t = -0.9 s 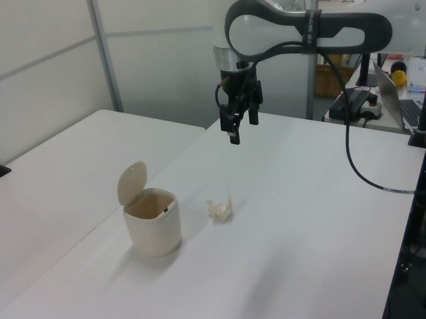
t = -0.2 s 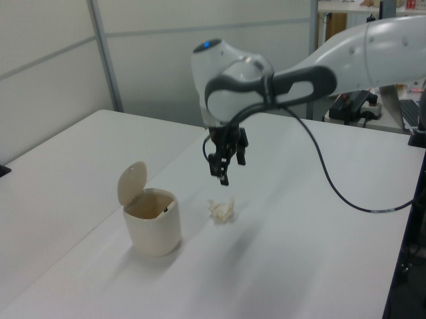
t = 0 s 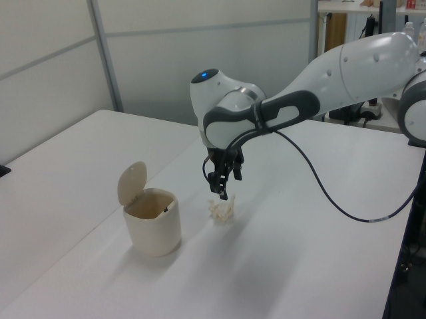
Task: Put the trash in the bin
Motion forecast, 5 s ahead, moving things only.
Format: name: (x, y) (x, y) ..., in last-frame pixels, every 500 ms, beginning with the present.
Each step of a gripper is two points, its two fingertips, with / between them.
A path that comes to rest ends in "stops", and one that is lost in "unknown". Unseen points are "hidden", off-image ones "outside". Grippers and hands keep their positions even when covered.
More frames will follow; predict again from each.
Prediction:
crumpled white tissue: (222, 210) (224, 209) (239, 209) (219, 185) (162, 169) (157, 199) (154, 217) stops
gripper: (238, 180)/(224, 199) (234, 200)/(228, 211) (228, 198)/(227, 198) (212, 175)/(212, 175) (160, 153)/(160, 153) (151, 178)/(148, 182) (187, 176)/(176, 192) (235, 141)/(221, 161) (249, 125)/(234, 143) (247, 127)/(230, 144) (259, 115)/(241, 130)

